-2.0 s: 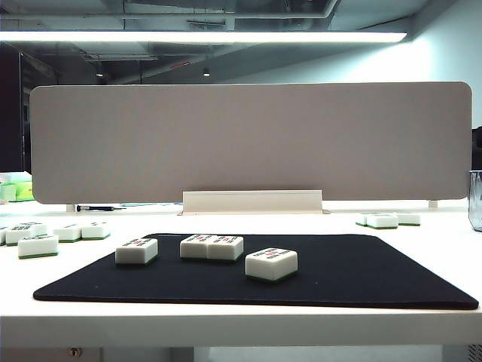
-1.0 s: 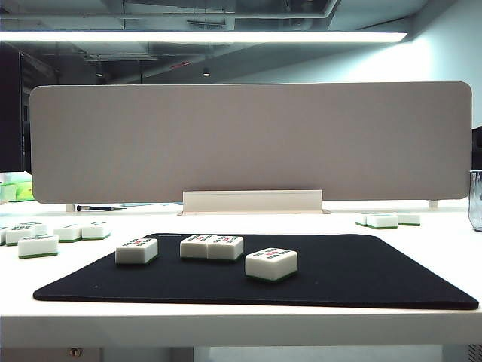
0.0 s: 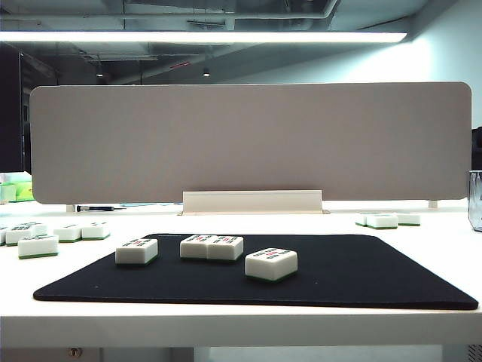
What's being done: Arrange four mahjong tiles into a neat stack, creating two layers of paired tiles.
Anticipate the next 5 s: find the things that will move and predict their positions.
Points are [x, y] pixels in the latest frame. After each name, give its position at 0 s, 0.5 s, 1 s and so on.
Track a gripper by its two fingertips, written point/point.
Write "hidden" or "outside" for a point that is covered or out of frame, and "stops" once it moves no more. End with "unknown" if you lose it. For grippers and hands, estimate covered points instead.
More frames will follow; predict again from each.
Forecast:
white and green mahjong tile: [271, 265] [271, 265] [271, 265] [271, 265] [271, 265] [271, 265] [271, 265] [271, 265] [268, 257] [250, 229] [223, 218]
robot's left gripper: outside outside outside [79, 8]/[79, 8] [166, 69]/[166, 69] [255, 136]/[255, 136] [257, 203]/[257, 203] [277, 235]/[259, 253] [284, 256]/[268, 273] [262, 208]/[254, 222] [224, 213]/[223, 219]

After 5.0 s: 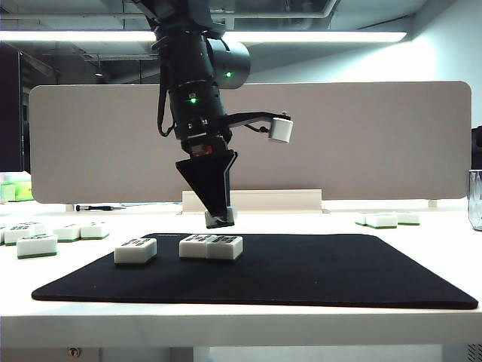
white and green mahjong tile: [221, 217] [220, 225] [223, 230] stops
white and green mahjong tile: [136, 252] [136, 252] [136, 252] [136, 252] [136, 252] [136, 252] [136, 252] [148, 244] [167, 231] [182, 227] [191, 227]
robot's left gripper: [225, 213]/[222, 219] [228, 226]/[221, 233] [232, 229]/[224, 240] [220, 203]/[211, 215] [161, 210]/[151, 215] [139, 230]/[128, 241] [145, 235]/[133, 246] [143, 249]/[135, 256] [176, 225]/[171, 231] [190, 223]/[184, 230] [197, 221]/[190, 230]

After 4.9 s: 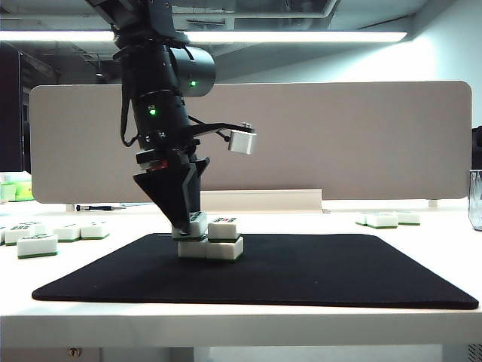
white and green mahjong tile: [190, 226] [201, 228] [196, 230] stops
robot's left gripper: [195, 222]/[187, 230] [208, 224]/[199, 235] [203, 229]/[191, 242] [204, 221]/[193, 237] [208, 139]/[216, 140] [174, 130]/[175, 129] [176, 129]/[177, 129] [181, 129]/[183, 128] [189, 65]/[191, 65] [52, 57]/[55, 57] outside

